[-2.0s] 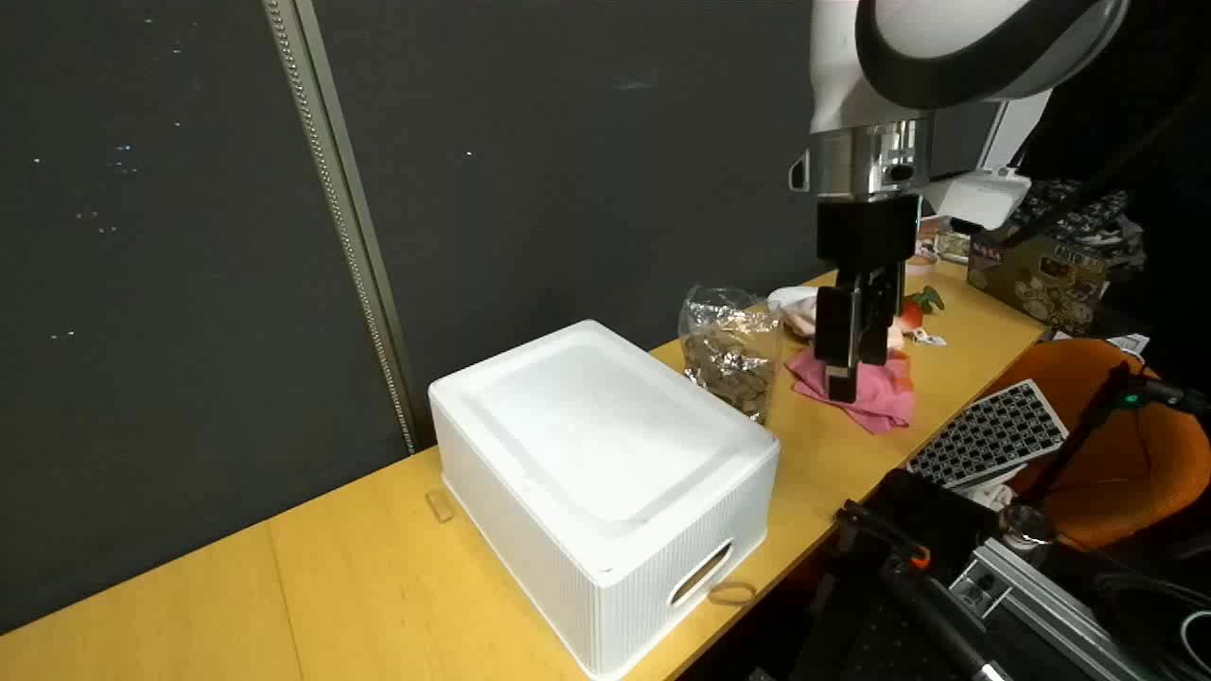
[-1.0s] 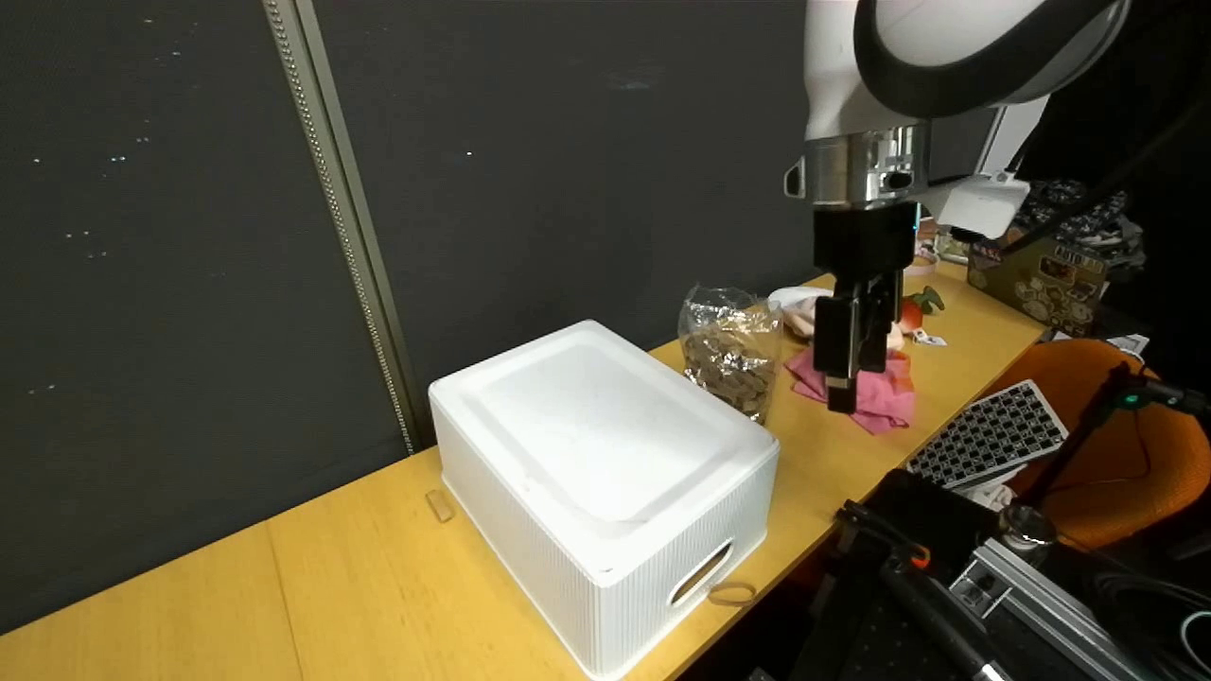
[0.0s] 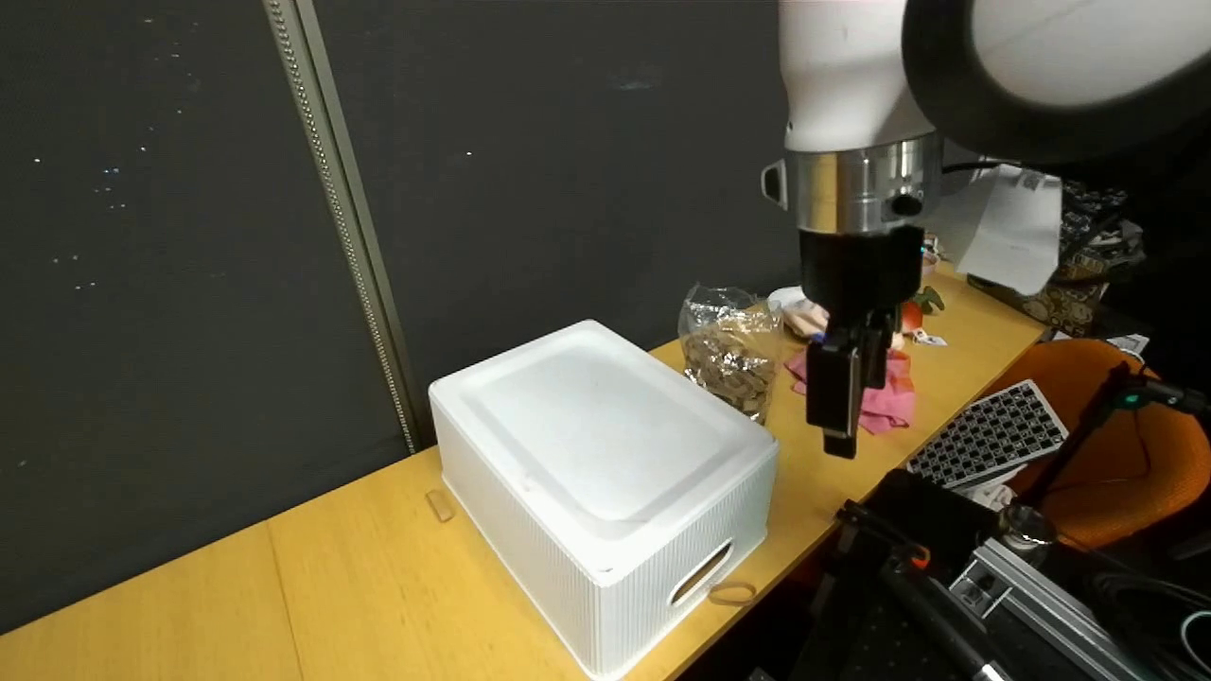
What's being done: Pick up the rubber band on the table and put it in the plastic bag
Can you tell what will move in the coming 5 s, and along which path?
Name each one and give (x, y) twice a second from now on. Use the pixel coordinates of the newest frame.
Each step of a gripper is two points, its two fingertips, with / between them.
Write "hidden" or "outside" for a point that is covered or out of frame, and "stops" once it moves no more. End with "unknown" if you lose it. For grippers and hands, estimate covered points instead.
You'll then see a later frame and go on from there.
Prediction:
gripper: (870, 384)/(841, 446) (930, 430)/(892, 496) (835, 443)/(797, 500) (820, 503)/(782, 571) (764, 525)/(728, 595) (744, 584)/(709, 662) (749, 573)/(713, 645) (751, 573)/(713, 641) (774, 571)/(735, 636) (765, 560)/(724, 622) (761, 576)/(726, 630)

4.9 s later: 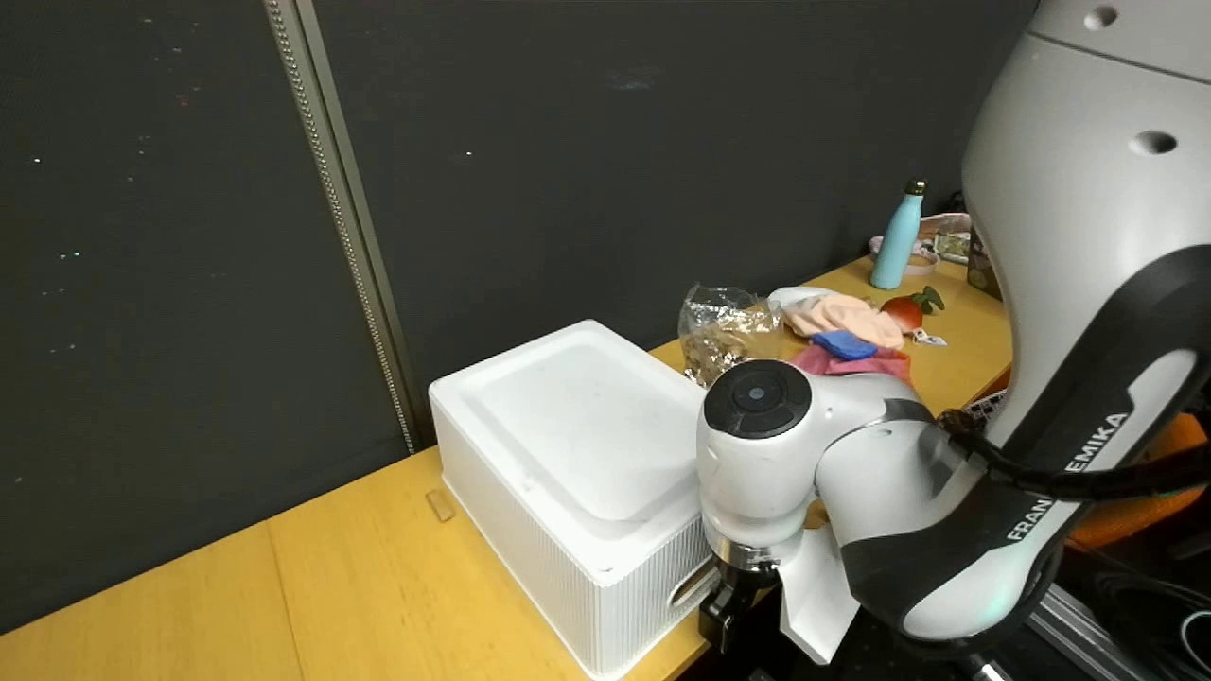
tan rubber band: hidden hidden hidden hidden (763, 533) (787, 377) (775, 339) (760, 312) (743, 309) (728, 320) (725, 341)
gripper: (766, 567)/(727, 628) (749, 595)/(730, 624) (746, 599)/(745, 601) (760, 641)/(759, 643) (766, 541)/(765, 542) (789, 364)/(788, 365) (790, 276)/(789, 277) (775, 271)/(774, 271) (745, 306)/(744, 306) (729, 313)/(726, 315) (746, 292)/(715, 308)

